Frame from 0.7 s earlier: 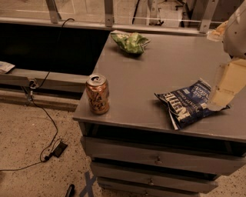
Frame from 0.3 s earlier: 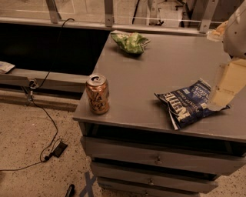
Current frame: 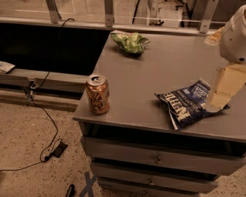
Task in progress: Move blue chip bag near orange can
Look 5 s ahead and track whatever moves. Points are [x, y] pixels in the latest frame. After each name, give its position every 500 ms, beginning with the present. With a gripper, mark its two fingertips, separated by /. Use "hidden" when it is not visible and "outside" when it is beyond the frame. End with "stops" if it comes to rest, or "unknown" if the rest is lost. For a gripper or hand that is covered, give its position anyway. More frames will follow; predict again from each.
blue chip bag: [191, 104] [191, 104] [191, 104] [193, 103] [196, 99] [188, 88] [180, 76] [158, 78] [152, 80] [148, 83] [141, 90]
robot gripper with yellow fingers: [206, 41]/[211, 109] [199, 59]/[207, 119] [194, 79]/[202, 121] [193, 92]/[199, 116] [198, 90]/[200, 105] [190, 77]/[194, 92] [183, 65]/[187, 79] [162, 66]/[169, 82] [155, 68]/[164, 84] [151, 72]/[161, 87] [140, 82]/[153, 94]

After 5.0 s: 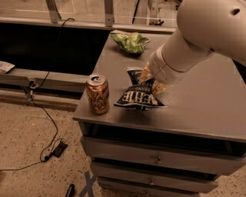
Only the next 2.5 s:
blue chip bag: [141, 90] [134, 96] [132, 98] [132, 99] [134, 101] [134, 101]
robot gripper with yellow fingers: [140, 82]/[153, 94] [132, 88]/[147, 97] [128, 89]/[145, 98] [124, 85]/[149, 101] [111, 73]/[159, 110] [128, 70]/[177, 114]

